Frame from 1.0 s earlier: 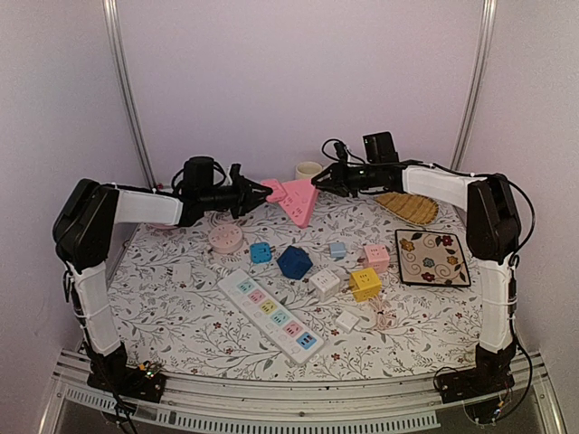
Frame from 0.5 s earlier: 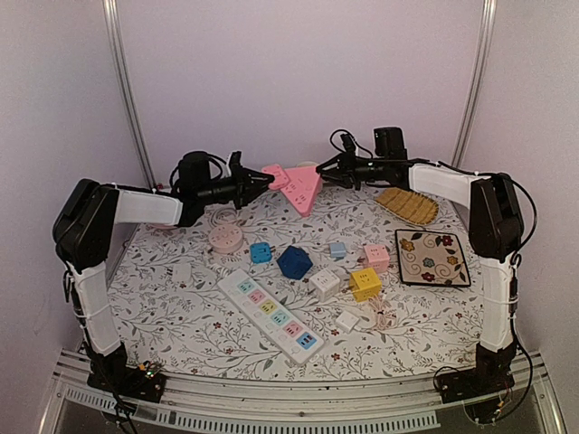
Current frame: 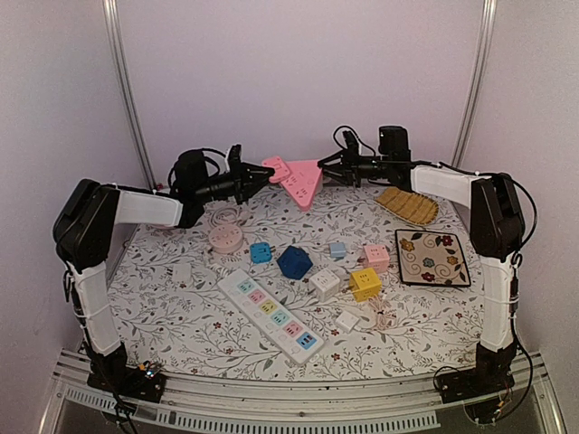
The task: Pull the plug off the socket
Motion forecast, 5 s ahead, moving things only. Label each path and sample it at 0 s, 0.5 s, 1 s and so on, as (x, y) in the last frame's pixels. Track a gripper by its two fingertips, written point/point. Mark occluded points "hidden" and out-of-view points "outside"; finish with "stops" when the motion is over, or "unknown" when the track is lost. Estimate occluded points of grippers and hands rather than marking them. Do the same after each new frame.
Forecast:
pink triangular socket: (302, 182) (304, 180) (314, 184) (317, 192) (323, 208) (324, 220) (324, 224) (328, 228) stops
flat pink plug: (277, 169) (279, 167) (291, 149) (290, 161) (285, 198) (279, 221) (276, 228) stops
robot's left gripper: (274, 175)/(274, 172) (277, 174)/(277, 171) (288, 157)/(287, 155) (286, 167)/(287, 165) (280, 199)/(282, 197) (274, 224)/(277, 222) (272, 231)/(275, 229) (270, 233)/(277, 228) (266, 231)/(282, 220) (254, 206)/(275, 195) (200, 184)/(226, 175)
robot's right gripper: (321, 166)/(323, 172) (324, 164)/(325, 170) (334, 168)/(337, 173) (336, 178)/(340, 183) (340, 193)/(345, 197) (338, 204)/(343, 209) (340, 209)/(345, 214) (343, 214)/(353, 222) (345, 199)/(360, 209) (356, 175)/(378, 186) (388, 176)/(416, 182)

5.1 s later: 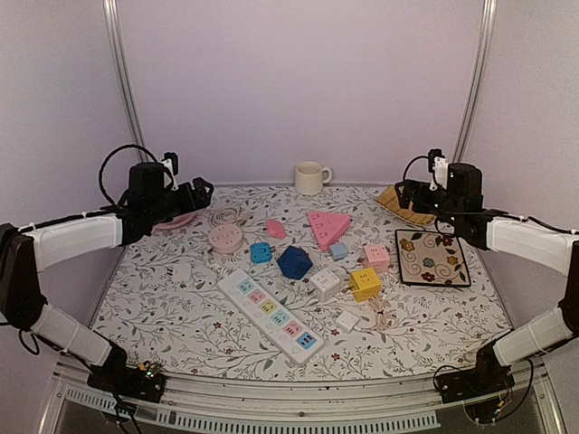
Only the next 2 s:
robot's left gripper: (185, 196)/(213, 187) (152, 209)/(184, 202) (117, 233)/(149, 223) (119, 229)/(150, 222) (125, 226)/(156, 223)
robot's right gripper: (397, 186)/(426, 190) (441, 220)/(470, 226) stops

